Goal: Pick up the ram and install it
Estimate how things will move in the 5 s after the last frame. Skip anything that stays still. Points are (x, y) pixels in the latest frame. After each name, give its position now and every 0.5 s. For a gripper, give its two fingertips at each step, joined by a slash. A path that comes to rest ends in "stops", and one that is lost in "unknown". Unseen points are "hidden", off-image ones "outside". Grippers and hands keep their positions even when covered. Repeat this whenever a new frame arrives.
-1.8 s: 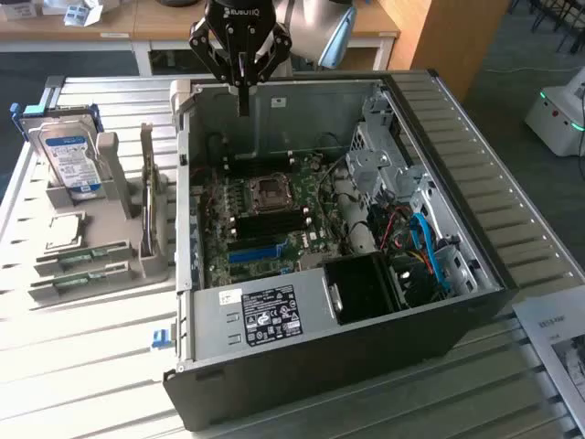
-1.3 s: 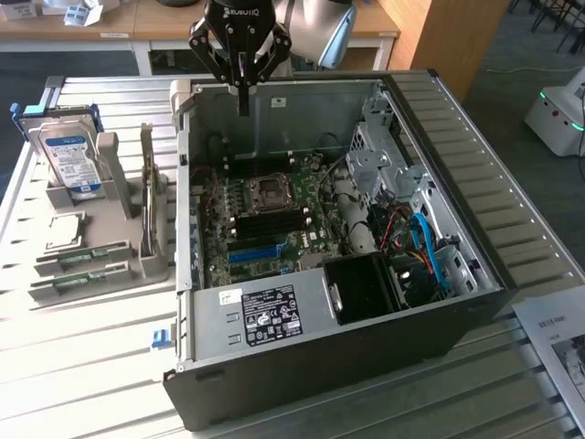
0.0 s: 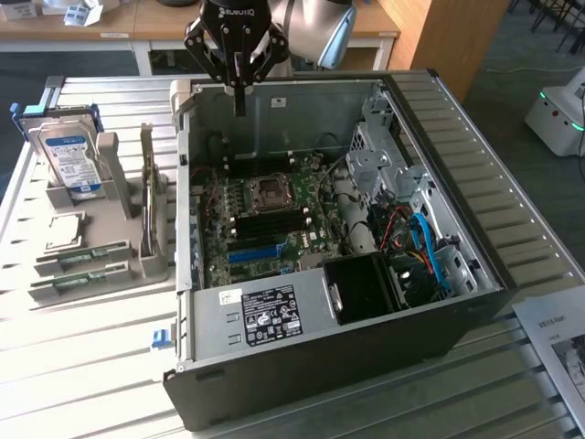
black Robotiq gripper: (238, 115)/(243, 115) (235, 115)/(241, 115) (233, 115)/(238, 115) (230, 115)/(236, 115) (228, 116)/(234, 116) (226, 116)/(231, 116) (222, 116)/(228, 116) (219, 117)/(224, 117) (215, 117)/(221, 117) (212, 117)/(218, 117) (208, 117)/(214, 117)

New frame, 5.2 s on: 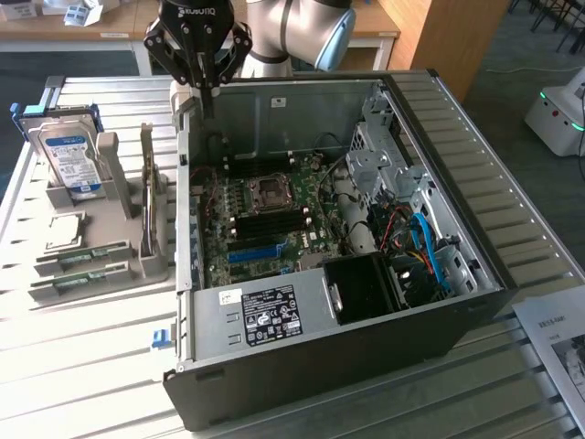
black Robotiq gripper: (207, 117)/(212, 117) (203, 117)/(208, 117) (199, 117)/(204, 117) (195, 118)/(200, 118) (191, 118)/(196, 118) (187, 119)/(192, 118) (184, 119)/(189, 119) (179, 120)/(185, 119) (175, 120)/(181, 119) (171, 120)/(176, 120) (165, 120)/(171, 120)

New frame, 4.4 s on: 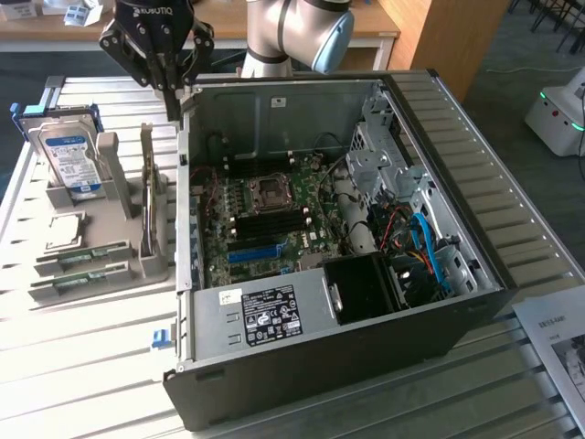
black Robotiq gripper: (172, 120)/(177, 120) (166, 120)/(172, 120) (161, 121)/(166, 121) (155, 121)/(161, 121) (150, 122)/(155, 122) (145, 122)/(151, 122) (140, 123)/(146, 122) (134, 123)/(140, 123) (129, 123)/(134, 123) (124, 124)/(129, 124) (118, 124)/(124, 124)

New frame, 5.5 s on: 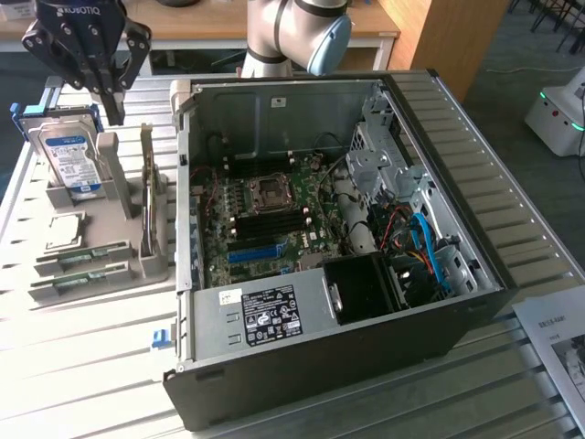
black Robotiq gripper: (113, 124)/(119, 124) (109, 125)/(114, 124) (104, 126)/(109, 125) (99, 126)/(104, 125) (93, 126)/(99, 126) (88, 127)/(93, 126) (82, 127)/(88, 126) (77, 128)/(82, 127) (72, 128)/(77, 127) (65, 129)/(70, 128) (57, 129)/(63, 129)

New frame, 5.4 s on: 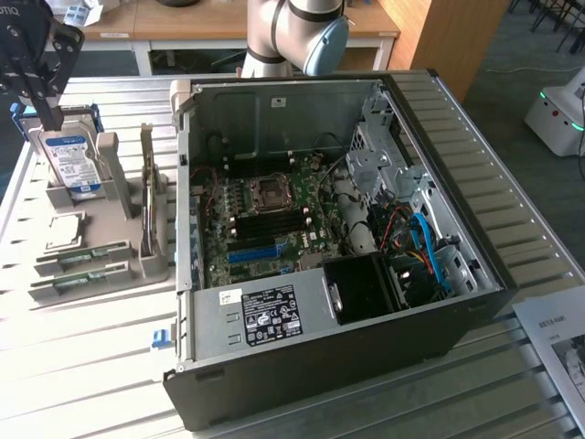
black Robotiq gripper: (51, 130)/(57, 129) (45, 130)/(50, 129) (38, 131)/(43, 130) (33, 131)/(39, 130) (32, 132)/(37, 131) (31, 133)/(37, 133) stops

